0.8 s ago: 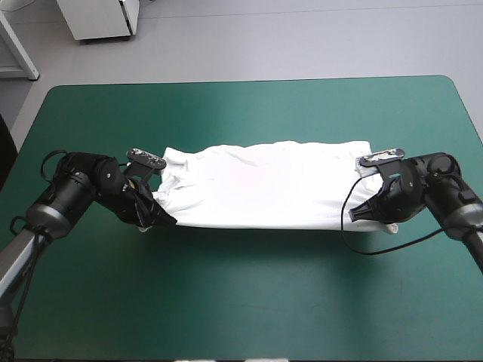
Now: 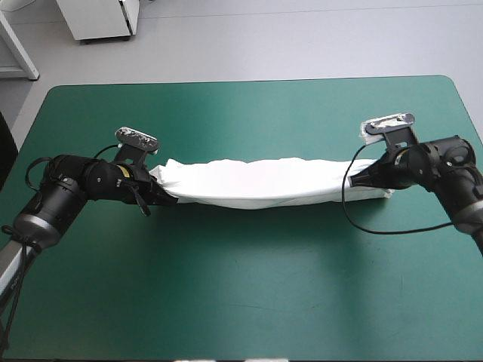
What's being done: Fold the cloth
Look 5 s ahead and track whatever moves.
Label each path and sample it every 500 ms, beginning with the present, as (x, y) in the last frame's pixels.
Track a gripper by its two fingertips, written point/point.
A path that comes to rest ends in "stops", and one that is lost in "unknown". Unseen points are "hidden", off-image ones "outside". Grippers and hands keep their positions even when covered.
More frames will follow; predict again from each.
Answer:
left gripper: (178, 201)/(177, 198) (190, 181)/(190, 177) (195, 183)/(196, 179) (190, 178)/(188, 167) (209, 165)/(205, 152) (255, 170)/(257, 164) (273, 179)/(276, 173) (277, 191)/(281, 182) stops
right gripper: (350, 183)/(349, 179) (334, 160)/(333, 157) (331, 167)/(331, 163) (345, 149)/(358, 139) (367, 153)/(383, 135) (387, 180)/(407, 162) (381, 166)/(399, 156) (398, 144)/(409, 157) (385, 139)/(383, 161) (370, 146)/(368, 170) (346, 148)/(347, 172)

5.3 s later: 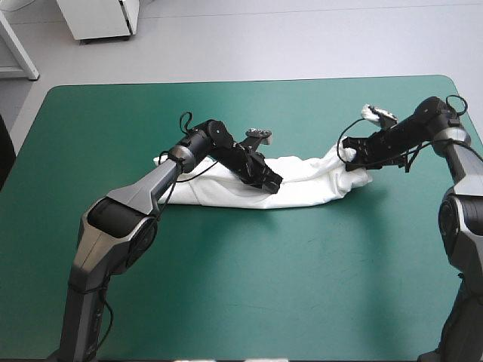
white cloth: (263, 179) (260, 173) (257, 167) (247, 164) (224, 171) (218, 175) (215, 177) (214, 178) (214, 178) (213, 178) (229, 175)
left gripper: (278, 191)/(281, 182) (262, 171)/(265, 163) (246, 151)/(248, 145) (226, 132)/(225, 123) (197, 135)/(192, 112) (186, 143)/(183, 115) (178, 149)/(176, 117) (166, 156)/(166, 120) (148, 152)/(143, 116) (142, 150)/(138, 115) (142, 150)/(139, 116)
right gripper: (343, 143)/(346, 166) (341, 128)/(340, 150) (339, 114)/(333, 134) (317, 106)/(308, 123) (240, 131)/(235, 144) (226, 130)/(220, 142) (220, 122)/(214, 134) (249, 105)/(251, 116) (257, 144)/(261, 163) (252, 160)/(257, 182) (266, 157)/(274, 178)

